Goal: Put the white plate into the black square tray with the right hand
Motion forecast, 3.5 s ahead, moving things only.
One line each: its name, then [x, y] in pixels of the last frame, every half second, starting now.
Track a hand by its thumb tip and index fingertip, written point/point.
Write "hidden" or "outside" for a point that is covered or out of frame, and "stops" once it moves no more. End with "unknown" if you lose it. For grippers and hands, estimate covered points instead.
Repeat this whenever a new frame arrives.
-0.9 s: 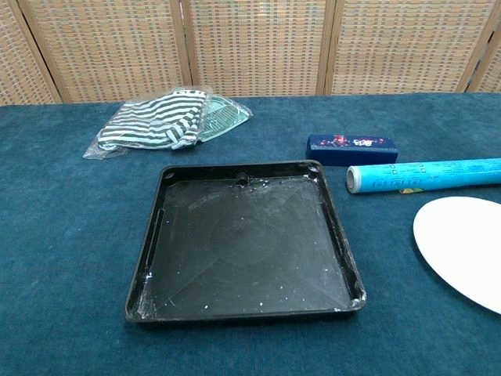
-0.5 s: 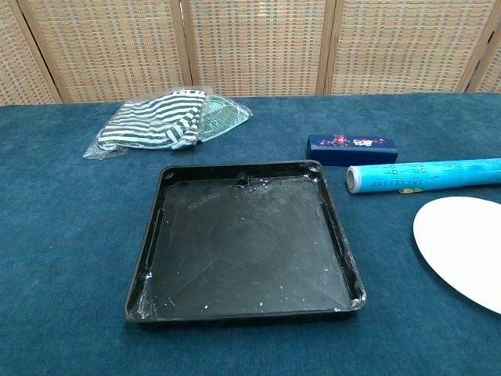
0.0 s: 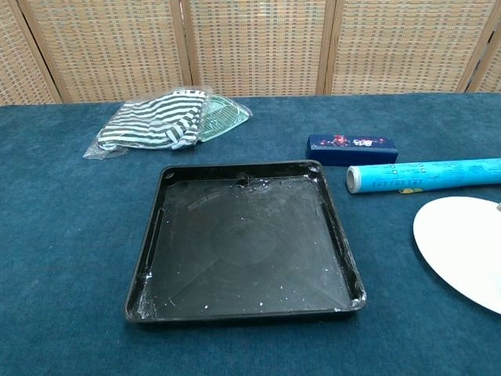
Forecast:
white round plate: [495, 258] [495, 258] [488, 234] [484, 211] [456, 118] [347, 120] [250, 193] [229, 231]
right robot hand: [499, 282]/[498, 207] [499, 302]/[458, 239] [499, 265]/[479, 242] [499, 239]/[499, 227] outside [337, 143]/[323, 132] [303, 186]/[287, 177] [309, 192]/[245, 154]

